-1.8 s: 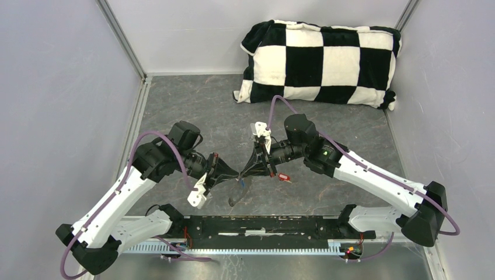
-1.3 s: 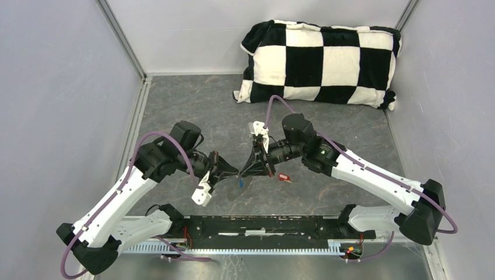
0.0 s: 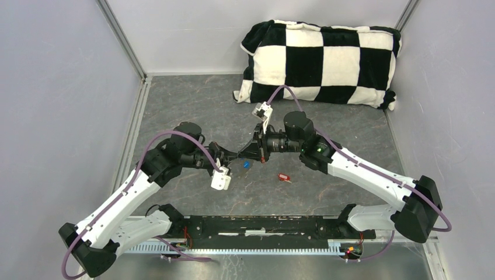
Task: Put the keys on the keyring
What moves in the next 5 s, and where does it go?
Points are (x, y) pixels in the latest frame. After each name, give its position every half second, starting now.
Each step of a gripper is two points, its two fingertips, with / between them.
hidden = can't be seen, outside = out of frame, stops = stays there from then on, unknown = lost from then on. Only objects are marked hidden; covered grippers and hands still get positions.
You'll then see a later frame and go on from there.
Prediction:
large flat metal keyring: (241, 169) (245, 161) (250, 150) (259, 138) (261, 135) (257, 128) (253, 121) (253, 118) (255, 120) (256, 123) (256, 124)
key with blue tag: (246, 165) (249, 154) (252, 145) hidden hidden hidden (251, 97) (250, 97) (249, 99) stops
robot's left gripper: (238, 156)/(238, 156) (240, 145)/(240, 145) (248, 133)/(248, 133) (256, 112)/(256, 112) (255, 108)/(255, 108) (253, 104)/(253, 104) (250, 97)/(250, 97) (249, 96)/(249, 96) (247, 99)/(247, 99) stops
robot's right gripper: (238, 155)/(238, 155) (237, 146)/(237, 146) (240, 132)/(241, 132) (242, 115)/(244, 112) (241, 119)/(243, 112) (241, 123)/(243, 112) (243, 132)/(251, 109) (249, 134)/(256, 108) (262, 110)/(278, 89) (256, 101)/(266, 85) (252, 107)/(259, 89)

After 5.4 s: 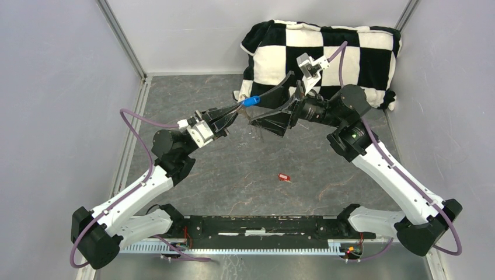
large flat metal keyring: (256, 125) (250, 126) (246, 126) (253, 126) (255, 145) (255, 157) (254, 158) (253, 156) (249, 157) (253, 159) (262, 162)
key with blue tag: (249, 104) (245, 109) (243, 108) (251, 108) (251, 126) (250, 138) (251, 140) (250, 142) (251, 141) stops
robot's left gripper: (248, 101)/(248, 101) (248, 101)/(248, 101) (249, 102)/(249, 102) (249, 103)/(249, 103) (251, 119)/(251, 119) (251, 132)/(251, 132) (251, 132)/(251, 132) (252, 133)/(252, 133) (252, 133)/(252, 133) (250, 120)/(254, 141) (246, 127)/(247, 149)
robot's right gripper: (250, 120)/(252, 102) (255, 131)/(253, 109) (243, 134)/(241, 117) (259, 135)/(259, 104) (269, 117)/(279, 87) (262, 137)/(261, 117) (258, 139)/(257, 124) (253, 138)/(252, 127) (251, 132)/(251, 132) (252, 139)/(252, 139) (259, 137)/(259, 137)

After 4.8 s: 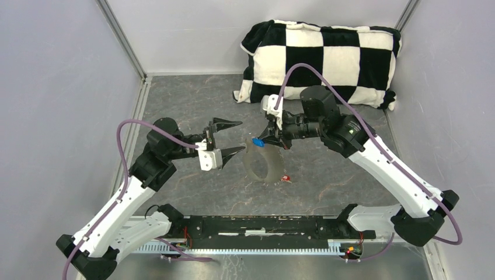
large flat metal keyring: (264, 162) (259, 162) (257, 176) (255, 177) (252, 178) (249, 179) (249, 175) (248, 177) (245, 174) (242, 171) (245, 173)
key with blue tag: (257, 142) (251, 140) (250, 157) (242, 159) (241, 162) (241, 165) (241, 165) hidden hidden (239, 159) hidden
robot's left gripper: (243, 124)/(245, 146) (250, 132)/(251, 150) (247, 149)/(247, 155) (247, 157)/(246, 162) (246, 160)/(246, 161) (246, 161)/(245, 162) (246, 159)/(246, 161) (246, 160)/(246, 160) (243, 156)/(243, 156) stops
robot's right gripper: (258, 140)/(258, 140) (255, 140)/(255, 140) (254, 157)/(254, 157) (248, 156)/(248, 156) (248, 160)/(248, 160) (247, 161)/(247, 161) (247, 162)/(247, 162) (248, 165)/(247, 159) (247, 157)/(245, 143) (243, 159)/(243, 153) (242, 153)/(242, 153)

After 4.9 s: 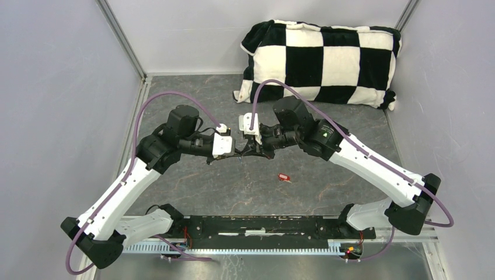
robot's left gripper: (242, 155)/(242, 155) (241, 150)/(241, 155) (241, 152)/(240, 159) (237, 151)/(237, 162) (240, 155)/(240, 157) (240, 158)/(239, 166) (240, 157)/(240, 157) (241, 159)/(241, 159) stops

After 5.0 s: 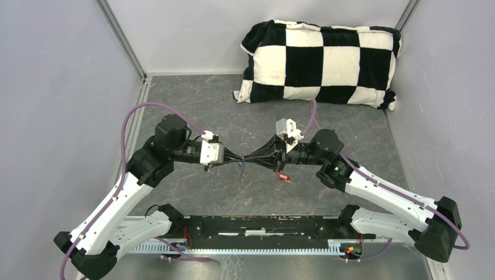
robot's right gripper: (244, 158)/(244, 158) (243, 155)/(243, 142) (245, 156)/(245, 147) (242, 157)/(242, 153) (243, 155)/(243, 155) (247, 155)/(247, 155) (246, 154)/(246, 154) (245, 154)/(245, 154) (248, 157)/(248, 157) (246, 161)/(246, 161) (244, 160)/(244, 160)

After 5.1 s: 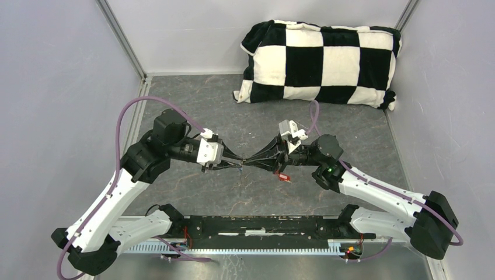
large flat metal keyring: (242, 179) (245, 181) (244, 180) (243, 178) (243, 178) (244, 178) (245, 177) (245, 175) (245, 174) (246, 171) (248, 166)
key with blue tag: (240, 167) (241, 169) (239, 166) (238, 164) (238, 163) (239, 163) (241, 163) (244, 163) (245, 163) (245, 160) (245, 156)
robot's left gripper: (243, 161)/(242, 165) (243, 160)/(243, 165) (243, 162)/(243, 162) (241, 159)/(241, 159) (241, 159)/(241, 159) (241, 160)/(241, 160) (237, 159)/(237, 167) (242, 160)/(242, 160) (242, 161)/(242, 161) (243, 160)/(243, 160) (239, 149)/(240, 177)
robot's right gripper: (244, 161)/(244, 161) (243, 161)/(243, 161) (243, 163)/(243, 161) (241, 153)/(241, 142) (243, 158)/(243, 152) (241, 156)/(241, 156) (243, 153)/(243, 153) (243, 155)/(243, 155) (244, 155)/(244, 155) (243, 154)/(243, 154) (246, 149)/(246, 149)

